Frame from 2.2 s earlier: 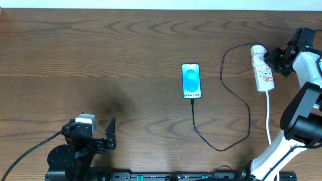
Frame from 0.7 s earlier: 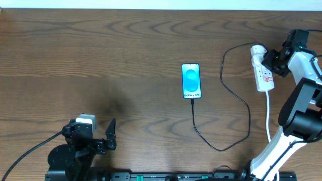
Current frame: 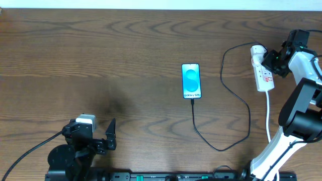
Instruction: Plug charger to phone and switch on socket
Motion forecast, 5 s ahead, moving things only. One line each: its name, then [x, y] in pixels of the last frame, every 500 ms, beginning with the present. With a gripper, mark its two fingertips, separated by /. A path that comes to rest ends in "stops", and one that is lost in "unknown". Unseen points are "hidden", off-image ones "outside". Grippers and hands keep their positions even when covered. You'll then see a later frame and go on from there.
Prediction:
robot's left gripper: [85, 115]/[114, 120] [85, 116]/[114, 120] [85, 118]/[114, 122] [88, 126]/[116, 130] [84, 113]/[113, 118] [79, 106]/[111, 110] [75, 104]/[107, 108] [75, 104]/[107, 107] [83, 97]/[111, 99] [84, 100]/[110, 100] [85, 104]/[111, 102]
robot's right gripper: [271, 60]/[271, 60] [264, 54]/[264, 54] [309, 31]/[309, 31] outside outside outside outside stops

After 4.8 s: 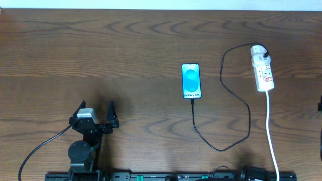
robot's right gripper: outside outside outside outside outside outside outside [285, 80]/[318, 91] [276, 107]/[311, 122] [251, 98]/[283, 102] [236, 99]/[263, 99]

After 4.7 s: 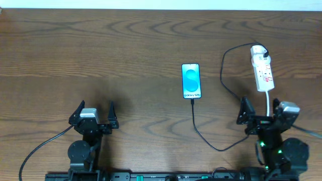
robot's right gripper: [243, 98]/[272, 99] [234, 101]/[261, 101] [233, 101]/[259, 101] [233, 101]/[261, 100] [232, 102]/[262, 99] stops

